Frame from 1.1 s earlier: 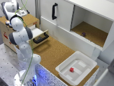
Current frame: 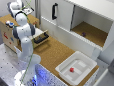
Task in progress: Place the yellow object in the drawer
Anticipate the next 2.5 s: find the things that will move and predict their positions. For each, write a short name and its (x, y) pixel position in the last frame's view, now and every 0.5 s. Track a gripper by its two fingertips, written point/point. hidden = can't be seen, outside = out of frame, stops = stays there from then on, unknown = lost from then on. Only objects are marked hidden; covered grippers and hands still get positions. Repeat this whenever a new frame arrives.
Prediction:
gripper: (23, 18)/(18, 20) (24, 19)/(20, 21) (24, 20)/(20, 22) (22, 21)/(21, 22) (24, 20)/(22, 21) (31, 25)/(29, 25)

